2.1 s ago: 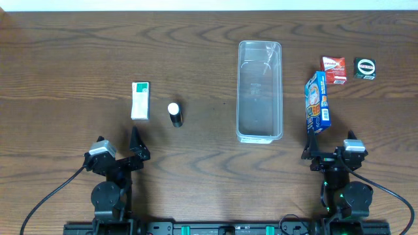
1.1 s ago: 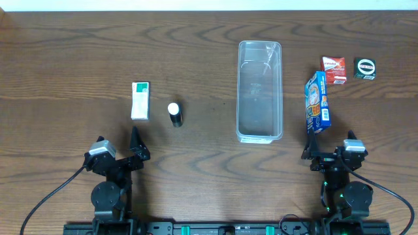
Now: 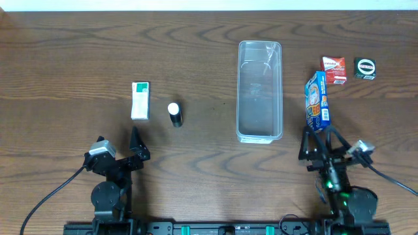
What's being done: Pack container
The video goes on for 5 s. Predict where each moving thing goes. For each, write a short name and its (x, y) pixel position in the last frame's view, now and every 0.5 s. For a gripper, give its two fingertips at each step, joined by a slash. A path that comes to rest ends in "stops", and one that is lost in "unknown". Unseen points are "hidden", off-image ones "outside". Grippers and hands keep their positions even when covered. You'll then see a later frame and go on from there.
blue KoolFever box: (317, 102) (317, 102) (317, 102) (317, 102) (317, 102) (317, 102) (316, 102) (313, 83) (299, 54) (271, 55) (259, 66)
robot's right gripper: (308, 127)/(328, 127) (315, 123)/(345, 119) (318, 88)/(354, 94) (309, 86)/(341, 90) (307, 97)/(336, 99) (314, 99)/(325, 100) (315, 99)/(319, 100) (317, 82)/(321, 83) (297, 55)/(302, 55) (273, 48)/(278, 49) (257, 52)/(271, 61)

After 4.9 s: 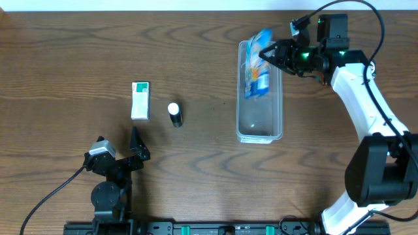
blue KoolFever box: (258, 63) (263, 78) (263, 78) (263, 78) (262, 79) (260, 80) (258, 82) stops
robot's right gripper: (260, 53)/(268, 59) (258, 52)/(270, 60) (259, 68)/(267, 70) (269, 77)/(271, 77) (273, 77)/(276, 77) (270, 82)/(270, 82) (272, 86)/(274, 86) (297, 33)/(328, 33) (328, 60)/(362, 59) (326, 68)/(356, 66) (321, 68)/(350, 68)

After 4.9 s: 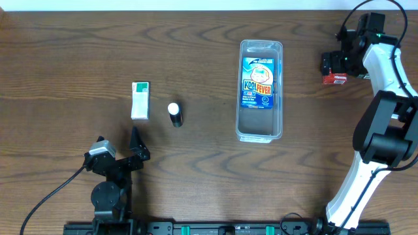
red Panadol box: (334, 70) (334, 70) (332, 71) (330, 72) (311, 72) (282, 72) (258, 81) (257, 91) (256, 92) hidden hidden
robot's right gripper: (322, 69)/(351, 68) (318, 74)/(345, 74) (322, 74)/(341, 74) (321, 77)/(340, 78) (315, 54)/(335, 55) (259, 60)/(281, 60) (251, 65)/(273, 67) (251, 71)/(272, 72) (259, 91)/(262, 91) (252, 101)/(252, 101) (253, 109)/(253, 109)

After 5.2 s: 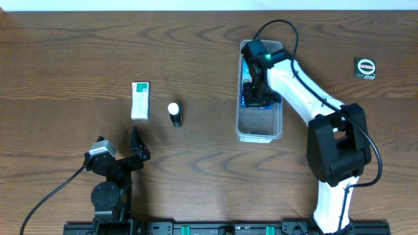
robot's right gripper: (258, 105)/(258, 105) (265, 90)/(265, 90) (261, 89)/(262, 89) (270, 42)/(297, 42) (366, 34)/(406, 38) (363, 56)/(396, 58) (358, 61)/(388, 62) (353, 64)/(382, 66) (350, 69)/(378, 72) (351, 68)/(377, 71) (352, 68)/(375, 70)

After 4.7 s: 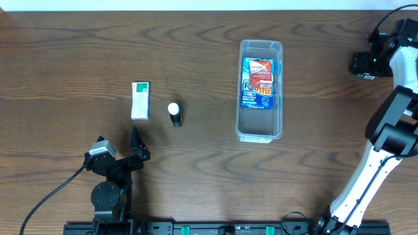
small dark green box: (365, 68) (365, 68) (365, 67) (364, 67) (319, 48) (265, 67) (249, 82) stops
robot's right gripper: (351, 68)/(375, 70) (352, 69)/(374, 71) (354, 70)/(371, 72) (354, 64)/(371, 68) (308, 41)/(329, 43) (249, 60)/(270, 61) (249, 66)/(271, 67) (241, 67)/(262, 69) (242, 72)/(263, 72) (324, 53)/(360, 63) (367, 62)/(401, 79)

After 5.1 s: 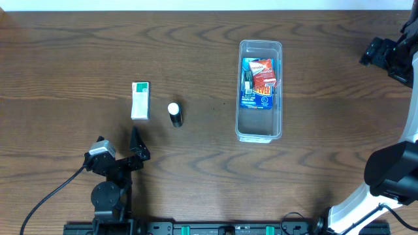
robot's left gripper: (104, 138)/(134, 129) (108, 137)/(138, 129) (112, 126)/(148, 127) (109, 104)/(146, 99) (114, 94)/(147, 88) (122, 101)/(152, 97) (125, 103)/(155, 101) (127, 108)/(156, 106) stops

